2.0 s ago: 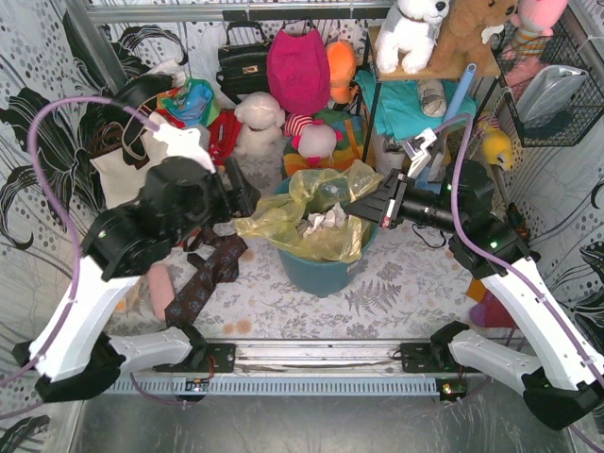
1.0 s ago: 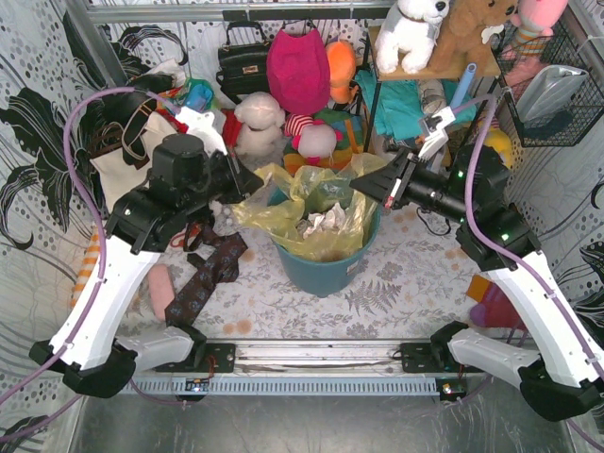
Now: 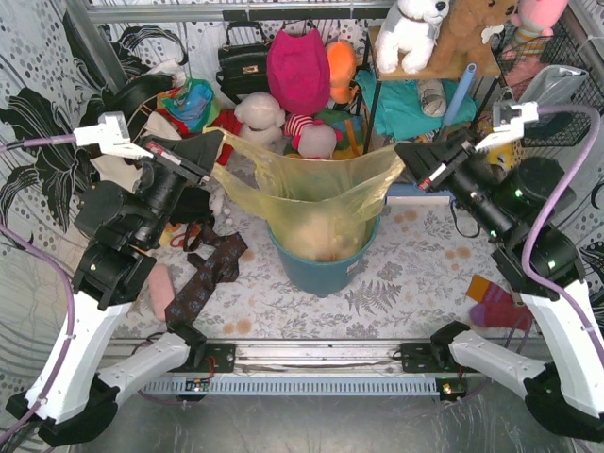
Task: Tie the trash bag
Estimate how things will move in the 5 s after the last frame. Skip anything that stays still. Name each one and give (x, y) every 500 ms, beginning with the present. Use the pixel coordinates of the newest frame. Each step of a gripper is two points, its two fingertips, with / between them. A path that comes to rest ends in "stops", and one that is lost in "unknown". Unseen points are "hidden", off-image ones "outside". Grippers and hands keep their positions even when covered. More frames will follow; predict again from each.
robot's left gripper: (217, 131)/(217, 131) (237, 121)/(237, 121) (256, 107)/(256, 107) (245, 129)/(260, 128) (240, 128)/(259, 131) (276, 130)/(288, 134) (273, 133)/(273, 133) (265, 110)/(265, 110) (277, 115)/(277, 115) (274, 141)/(274, 141) (268, 124)/(268, 124)
robot's right gripper: (397, 144)/(397, 144) (398, 131)/(398, 131) (349, 109)/(349, 109) (349, 159)/(359, 160) (360, 174)/(368, 174) (368, 176)/(377, 176) (372, 172)/(372, 172) (365, 121)/(365, 121) (356, 123)/(356, 123) (353, 153)/(353, 153) (363, 134)/(363, 134)

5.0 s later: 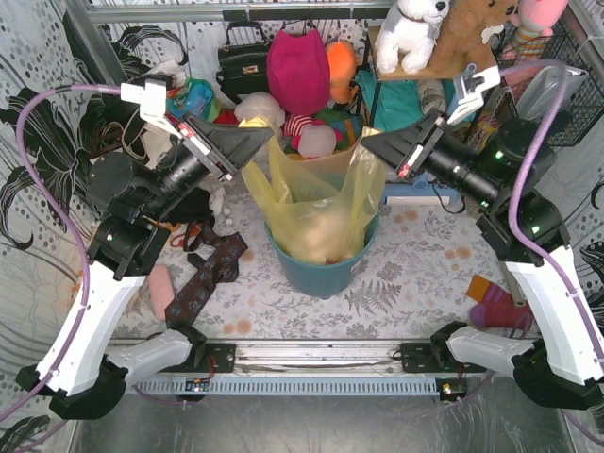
yellow plastic trash bag: (315, 200) (314, 192) (312, 202) (311, 195) (312, 193) (313, 201) (312, 192) (312, 203) (308, 190) (311, 199) (313, 191)
robot's left gripper: (268, 127)/(268, 127) (273, 113)/(273, 113) (275, 131)/(275, 131) (271, 117)/(271, 117) (279, 118)/(279, 118) (272, 131)/(272, 131) (273, 111)/(273, 111) (266, 128)/(266, 128) (244, 101)/(244, 101) (240, 116)/(246, 112) (231, 104)/(243, 102)
robot's right gripper: (363, 138)/(363, 138) (360, 109)/(360, 109) (350, 148)/(350, 148) (358, 121)/(358, 121) (349, 115)/(349, 115) (351, 132)/(351, 132) (355, 101)/(355, 101) (348, 136)/(348, 136) (342, 102)/(342, 102) (342, 133)/(343, 133) (379, 128)/(388, 126)

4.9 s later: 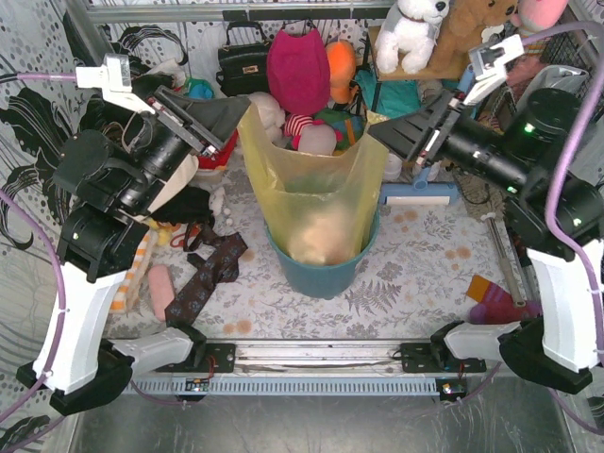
yellow plastic trash bag: (312, 191) (315, 193) (317, 193) (317, 194) (315, 196) (311, 199) (306, 203) (306, 205) (306, 206) stops
robot's left gripper: (232, 101)/(243, 98) (226, 118)/(247, 119) (234, 118)/(249, 132) (283, 145)/(287, 160) (312, 144)/(316, 163) (285, 140)/(296, 166) (312, 141)/(320, 163) (327, 162)/(332, 181) (337, 165)/(341, 182) (342, 172)/(342, 172) (334, 174)/(334, 174)
robot's right gripper: (372, 127)/(380, 126) (376, 143)/(384, 141) (376, 124)/(389, 119) (370, 133)/(383, 129) (370, 144)/(370, 144) (366, 149)/(366, 149) (350, 167)/(350, 167) (343, 181)/(343, 181) (340, 181)/(340, 181) (340, 181)/(340, 181) (347, 180)/(350, 174)

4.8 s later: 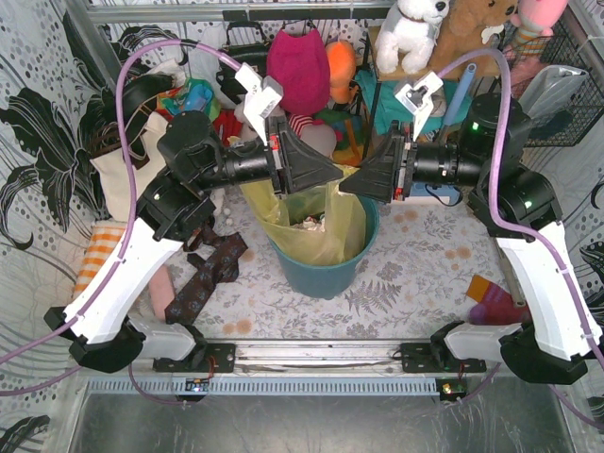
yellow plastic trash bag: (306, 208) (305, 214) (305, 216) (306, 218) (306, 217) (307, 216) (310, 212) (313, 213) (315, 215) stops
robot's left gripper: (340, 168)/(340, 168) (327, 192)/(327, 192) (309, 225)/(309, 225) (305, 228)/(305, 228) (305, 226)/(305, 226) (306, 224)/(306, 224) (309, 208)/(309, 208) (313, 197)/(313, 197) (309, 182)/(309, 182) (303, 172)/(303, 172) (294, 166)/(294, 166)
robot's right gripper: (340, 183)/(341, 179) (362, 157)/(366, 149) (294, 147)/(303, 137) (251, 158)/(264, 138) (237, 159)/(248, 143) (247, 142)/(247, 142) (278, 146)/(278, 146) (299, 154)/(299, 154) (323, 160)/(323, 160) (332, 167)/(332, 167) (341, 171)/(341, 171)

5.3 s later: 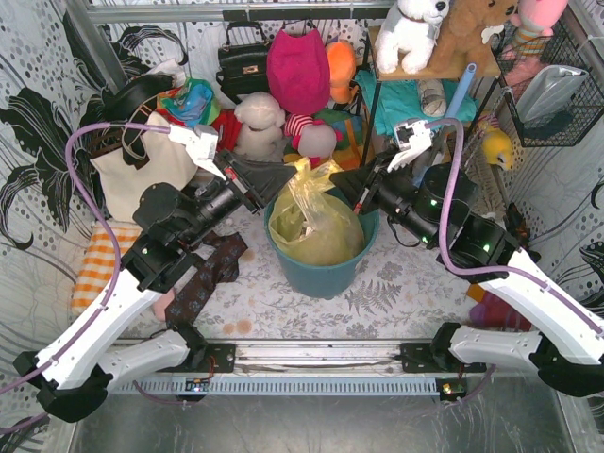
robot's left gripper: (294, 166)/(294, 166) (323, 175)/(323, 175) (333, 173)/(333, 173) (323, 155)/(323, 155) (307, 150)/(307, 150) (293, 149)/(293, 149) (299, 152)/(299, 152) (300, 153)/(300, 153) (302, 155)/(302, 155) (286, 151)/(297, 158) (228, 141)/(251, 142)
robot's right gripper: (331, 175)/(331, 175) (308, 142)/(308, 142) (327, 153)/(327, 153) (338, 176)/(338, 176) (329, 181)/(329, 181) (334, 181)/(334, 181) (305, 198)/(305, 198) (297, 201)/(297, 201) (296, 209)/(296, 209) (316, 199)/(316, 199) (322, 185)/(322, 185)

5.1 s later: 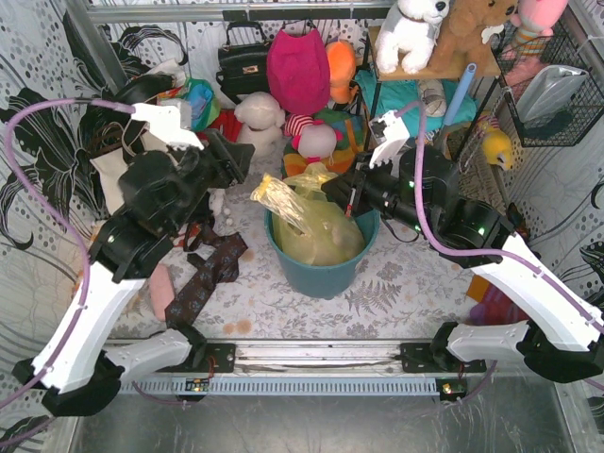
yellow plastic trash bag: (313, 216) (311, 215) (309, 214) (306, 212) (296, 208) stops
teal trash bin: (322, 234) (320, 233) (317, 231) (315, 229) (300, 228) stops
robot's left gripper: (228, 145)/(252, 145) (264, 188)/(279, 189) (272, 194)/(278, 195) (263, 198)/(263, 198) (246, 216)/(246, 216) (242, 217)/(251, 210) (223, 167)/(243, 160) (244, 193)/(259, 192) (255, 197)/(269, 199) (286, 209)/(302, 211) (269, 194)/(289, 195)
robot's right gripper: (323, 185)/(323, 185) (333, 181)/(333, 181) (333, 182)/(333, 182) (316, 175)/(316, 175) (314, 141)/(314, 141) (309, 139)/(309, 139) (311, 140)/(311, 140) (315, 140)/(315, 140) stops

